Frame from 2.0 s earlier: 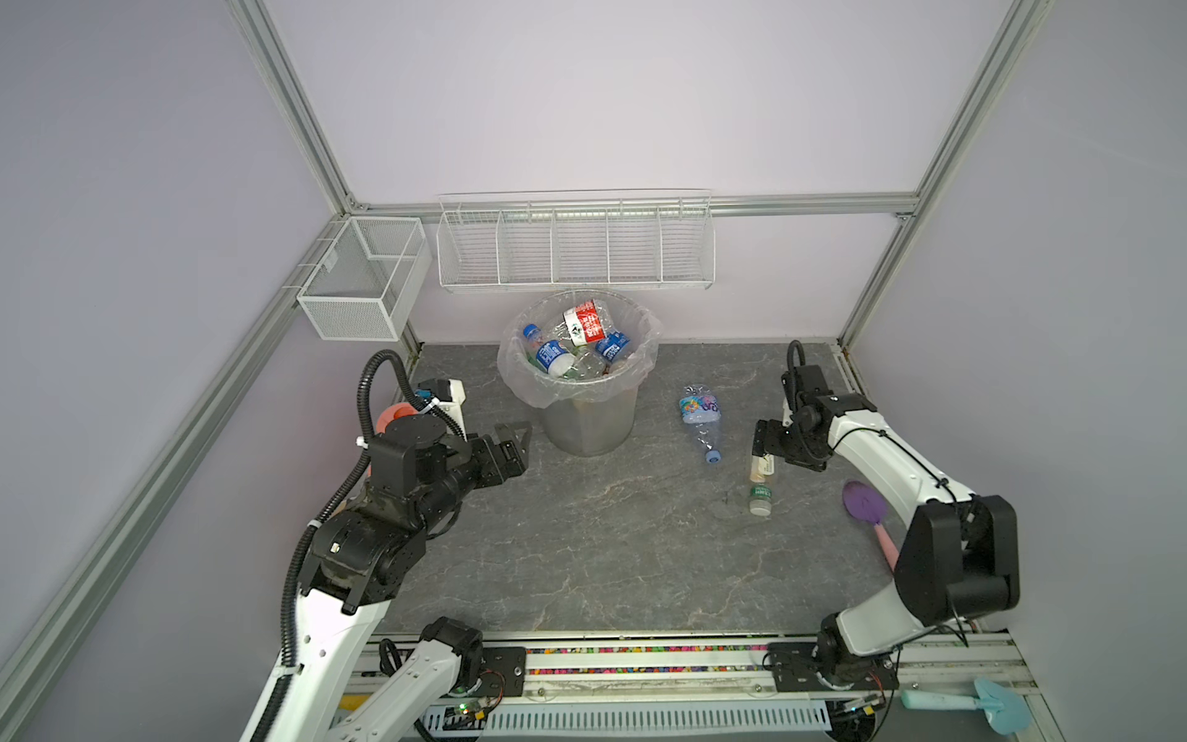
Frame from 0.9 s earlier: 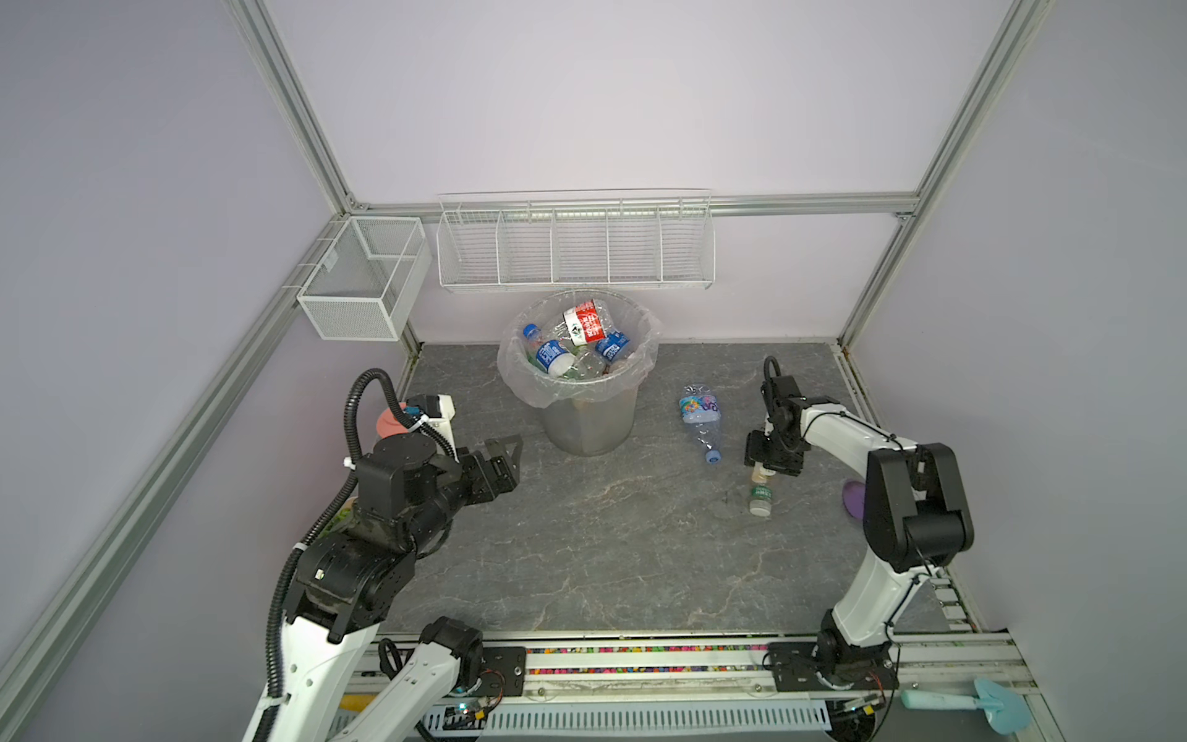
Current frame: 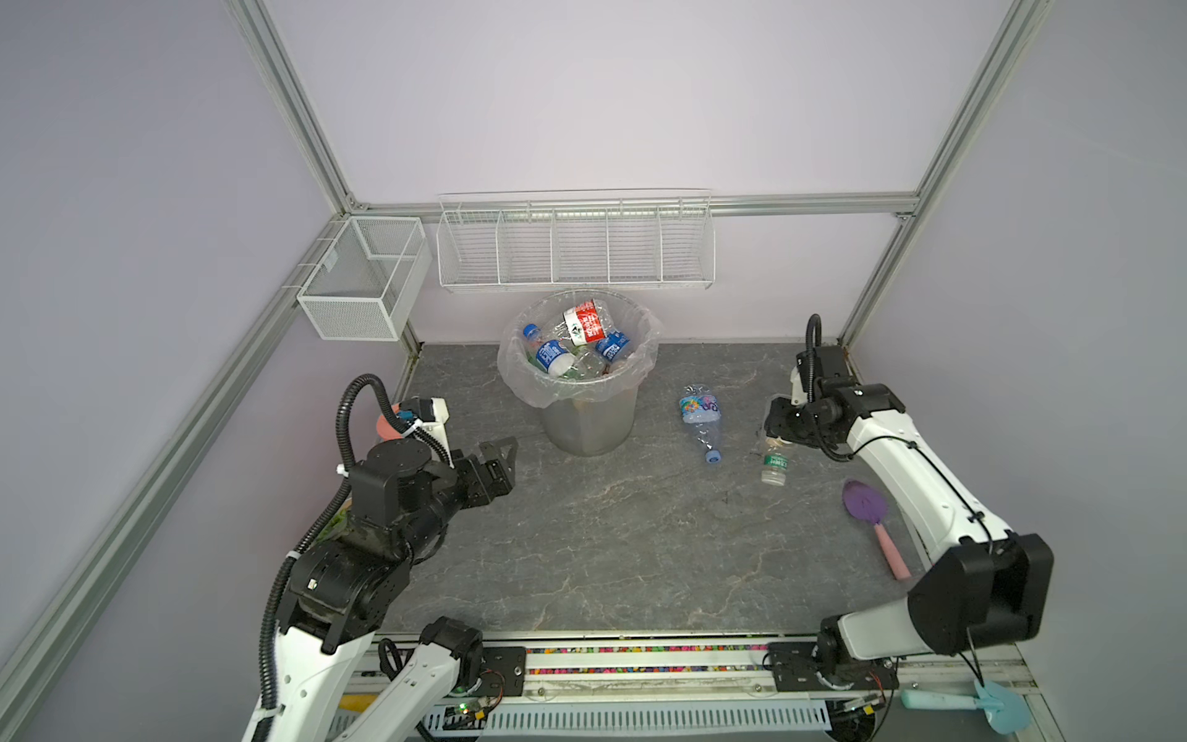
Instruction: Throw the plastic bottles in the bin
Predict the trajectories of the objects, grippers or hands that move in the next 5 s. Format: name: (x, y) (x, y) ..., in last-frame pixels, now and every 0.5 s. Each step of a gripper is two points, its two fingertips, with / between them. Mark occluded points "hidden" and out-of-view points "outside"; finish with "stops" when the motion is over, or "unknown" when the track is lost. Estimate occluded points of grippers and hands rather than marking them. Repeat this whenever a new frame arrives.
small green-banded plastic bottle: (775, 451) (786, 404) (762, 355) (713, 318) (669, 306) (624, 322) (616, 334) stops
robot's left gripper: (463, 454)/(513, 442) (461, 454)/(511, 442) (456, 455)/(507, 443) (450, 462)/(502, 451) (450, 468)/(501, 457) (448, 470)/(499, 458) (450, 470)/(501, 457) (448, 471)/(499, 459) (456, 471)/(506, 462) (473, 481)/(519, 473) (473, 484)/(519, 476)
robot's right gripper: (769, 422)/(793, 428) (788, 384)/(814, 389) (771, 336)/(796, 338) (693, 295)/(718, 294) (655, 270)/(679, 270) (597, 288)/(636, 286) (622, 271)/(668, 268) (631, 294)/(681, 289) (711, 328)/(762, 332) (725, 374)/(766, 380) (697, 392)/(733, 395)

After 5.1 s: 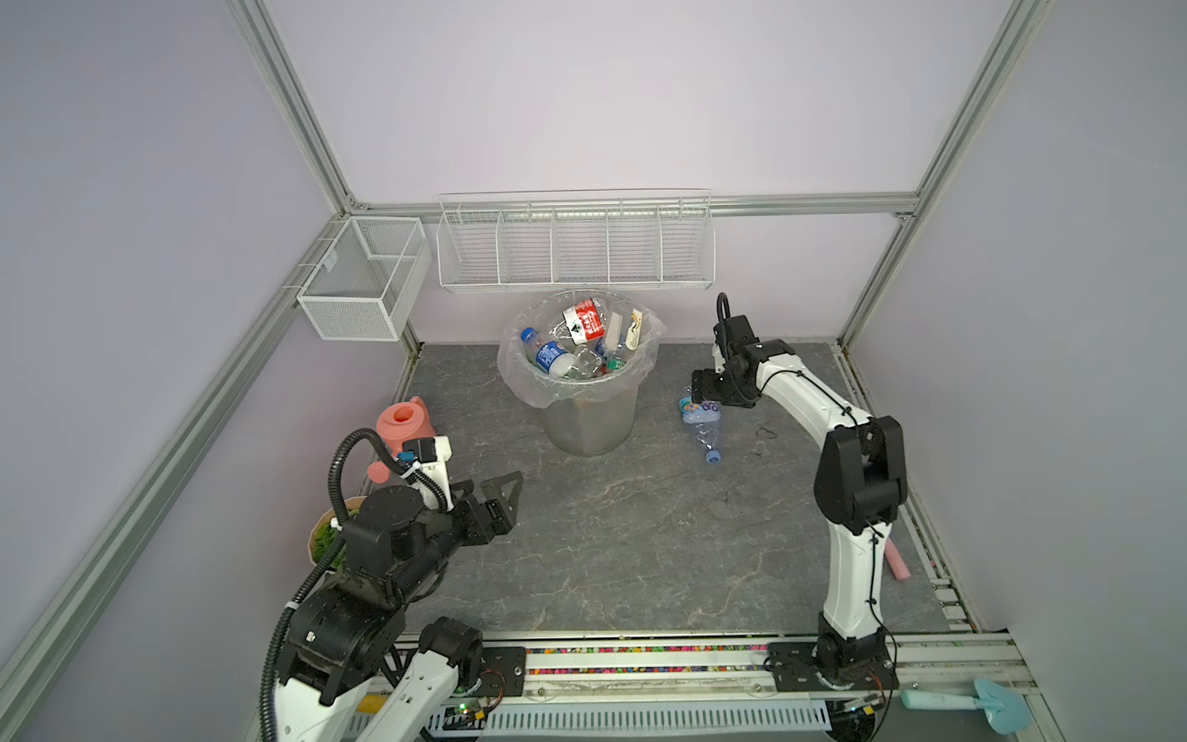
clear bottle with colourful label: (701, 419) (703, 425) (706, 429) (708, 432) (709, 423) (710, 389) (744, 336) (820, 262) (770, 225) (686, 198) (635, 237)
robot's right gripper: (694, 392)/(730, 395) (690, 412)/(724, 413) (688, 422)/(723, 423) (686, 429)/(724, 429) (695, 426)/(720, 426) (699, 398)/(724, 398) (721, 333)/(747, 332) (807, 278)/(825, 274) (744, 201)/(760, 201) (666, 200)/(682, 199) (612, 229)/(628, 228)

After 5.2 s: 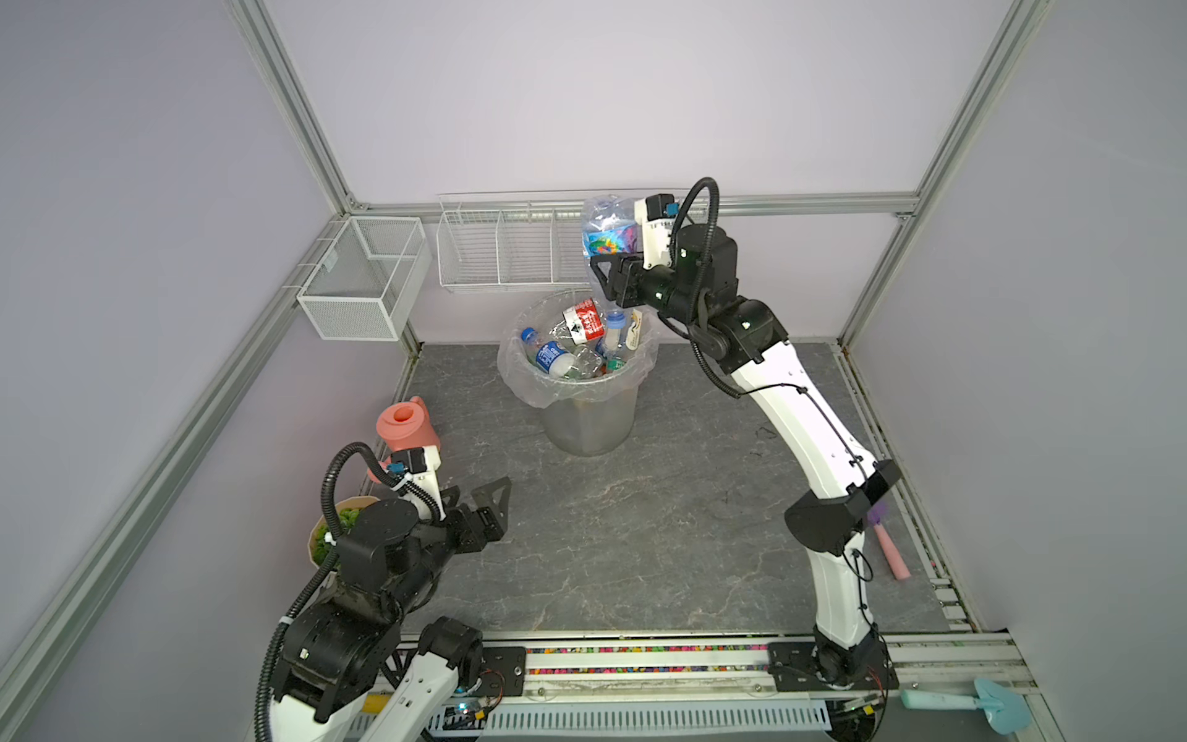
clear bottle with colourful label: (612, 260) (586, 326) stops
robot's left gripper: (460, 490)/(507, 481) (457, 491)/(505, 482) (459, 486)/(507, 477) (452, 451)/(503, 442) (421, 418)/(479, 410) (398, 430)/(458, 417) (393, 447)/(457, 428) (399, 458)/(461, 438) (408, 469)/(468, 450) (413, 487)/(469, 466) (414, 492)/(468, 471)
robot's right gripper: (594, 256)/(619, 254) (594, 268)/(635, 264) (653, 265)/(699, 257) (695, 264)/(747, 253) (759, 299)/(818, 286) (839, 355)/(906, 353) (828, 407)/(891, 410) (817, 437)/(874, 442) (811, 464)/(864, 469) (803, 486)/(854, 490) (805, 492)/(855, 500)

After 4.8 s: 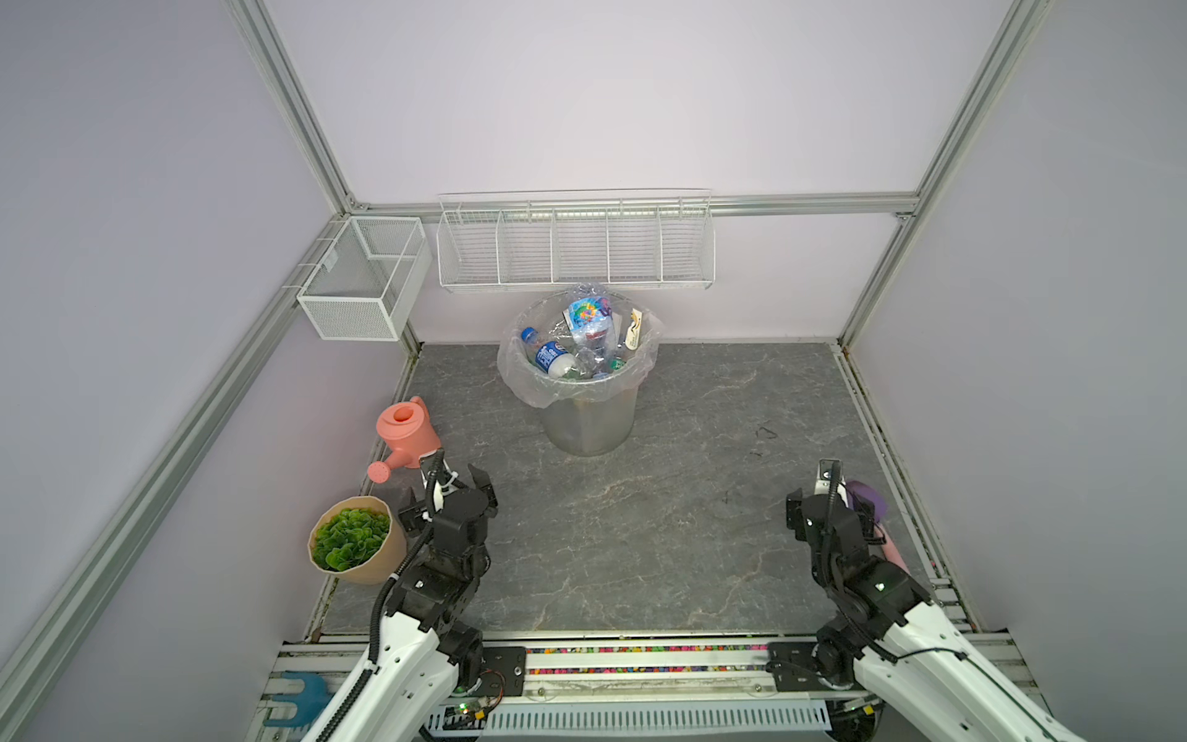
robot's left gripper: (413, 490)/(468, 469) (414, 495)/(468, 475) (409, 502)/(461, 479) (402, 505)/(455, 479) (404, 506)/(456, 479) (404, 503)/(456, 475) (402, 503)/(451, 472) (396, 501)/(444, 469) (401, 497)/(448, 465) (405, 490)/(452, 462) (414, 478)/(461, 453)
robot's right gripper: (804, 489)/(854, 495) (804, 491)/(853, 500) (803, 493)/(851, 501) (807, 490)/(855, 500) (804, 478)/(851, 489) (797, 466)/(844, 475) (788, 462)/(834, 468) (781, 457)/(827, 463) (780, 454)/(825, 459) stops

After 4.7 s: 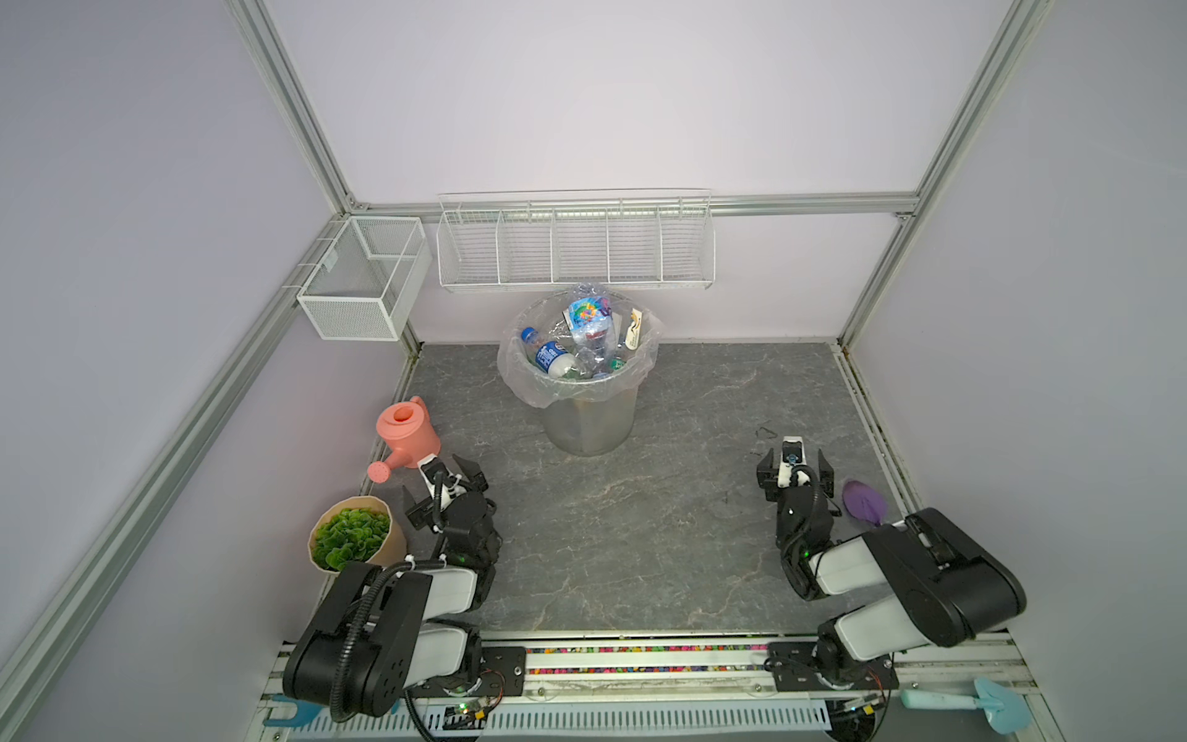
robot's left gripper: (406, 487)/(453, 458) (420, 478)/(467, 455) (438, 468)/(487, 453) (449, 458)/(497, 448) (448, 449)/(496, 439) (441, 438)/(488, 428) (447, 437)/(493, 428) (458, 437)/(504, 433) stops

